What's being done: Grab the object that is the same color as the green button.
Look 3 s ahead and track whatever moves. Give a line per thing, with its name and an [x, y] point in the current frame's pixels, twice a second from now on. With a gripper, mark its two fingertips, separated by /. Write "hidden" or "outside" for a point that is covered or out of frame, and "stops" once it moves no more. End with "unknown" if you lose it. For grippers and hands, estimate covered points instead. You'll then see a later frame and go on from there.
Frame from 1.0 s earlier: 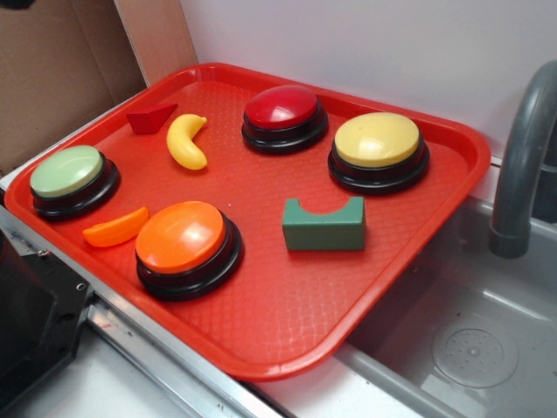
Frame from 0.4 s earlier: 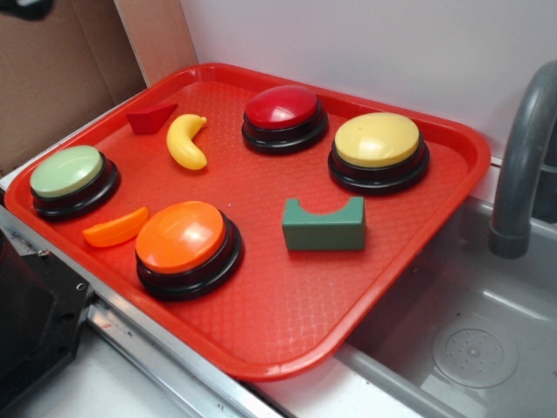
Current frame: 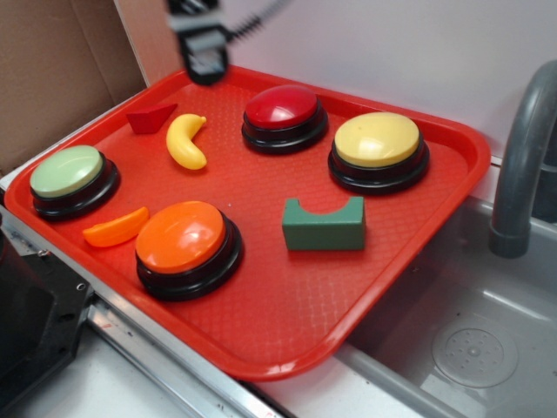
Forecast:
green arch block: [324, 225] [324, 225] [324, 225] [324, 225] [321, 226] [256, 108] [164, 31]
robot's right gripper: [197, 48]/[206, 84] [330, 156]/[327, 208] [338, 203]/[332, 258] [337, 239]/[327, 294] [335, 247]/[331, 280] [280, 138]/[283, 166] [112, 36]/[133, 56]

